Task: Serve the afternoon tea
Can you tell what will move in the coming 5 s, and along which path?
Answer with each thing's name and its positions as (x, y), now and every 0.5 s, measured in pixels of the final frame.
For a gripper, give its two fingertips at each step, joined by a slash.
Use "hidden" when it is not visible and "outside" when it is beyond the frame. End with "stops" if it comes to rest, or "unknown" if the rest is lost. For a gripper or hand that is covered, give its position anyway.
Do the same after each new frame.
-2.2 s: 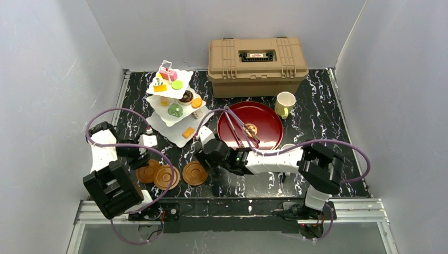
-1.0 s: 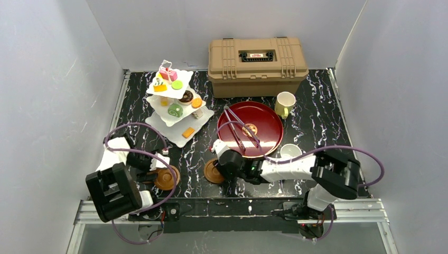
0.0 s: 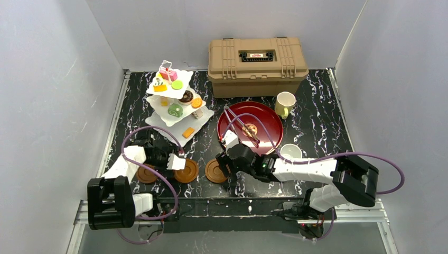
yellow mug: (284, 104) (284, 104) (284, 104) (284, 104) (284, 104) (287, 104) (282, 100) (237, 130) (200, 155) (188, 163) (188, 164)
robot's left gripper: (175, 157)/(173, 172) (170, 136)/(170, 155) (157, 135)/(164, 154) (151, 134)/(163, 149) (138, 129)/(155, 138) (122, 121)/(141, 124) (120, 119)/(138, 118) (117, 122)/(135, 116) (115, 128)/(131, 119) stops
robot's right gripper: (219, 166)/(231, 157) (229, 145)/(247, 138) (274, 113)/(292, 114) (278, 110)/(293, 110) (283, 108)/(289, 109) (288, 108)/(291, 108) (286, 105)/(289, 105) (237, 130)/(239, 128) (207, 155)/(209, 152) (196, 167)/(198, 165) (196, 166)/(198, 163)

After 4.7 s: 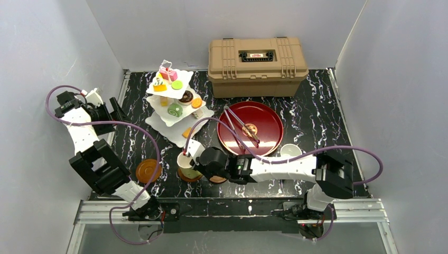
pale blue-white mug: (289, 157) (289, 157) (289, 157) (289, 157) (289, 157) (289, 157) (287, 157) (278, 157) (254, 167) stops
robot's right gripper: (197, 167)/(198, 164) (196, 166)/(198, 163) (198, 168)/(211, 150) (259, 145)/(282, 145) (276, 153)/(298, 157) (273, 143)/(288, 146) (275, 149)/(283, 149) (271, 153)/(271, 153) (247, 165)/(247, 165) (238, 170)/(251, 158) (250, 167)/(267, 157)

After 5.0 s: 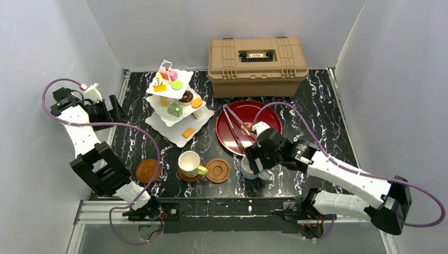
pale blue-white mug: (253, 167) (253, 167) (250, 166) (247, 164) (240, 161) (228, 161) (217, 165) stops
robot's left gripper: (113, 125)/(130, 118) (112, 124)/(129, 117) (111, 122)/(128, 115) (111, 122)/(128, 116) (111, 122)/(128, 116) (114, 124)/(130, 117) (114, 124)/(130, 117) (114, 124)/(130, 117) (115, 124)/(131, 118) (136, 138)/(151, 133) (140, 128)/(157, 127)
robot's right gripper: (250, 167)/(268, 157) (248, 174)/(264, 166) (245, 180)/(260, 172) (253, 175)/(258, 172) (253, 174)/(255, 172) (237, 171)/(239, 168) (228, 172)/(230, 170) (226, 175)/(230, 169) (221, 166)/(234, 150) (280, 114)/(300, 117) (306, 120)/(323, 127)

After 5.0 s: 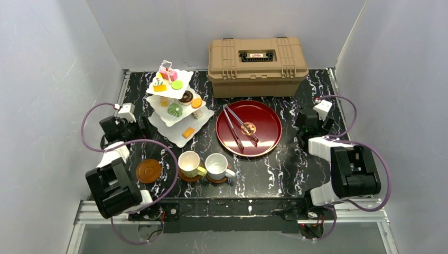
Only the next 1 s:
robot's left gripper: (140, 129)/(157, 128) (155, 132)/(172, 132) (159, 130)/(177, 132)
robot's right gripper: (306, 120)/(323, 128) (303, 126)/(321, 132) (294, 130)/(312, 132)

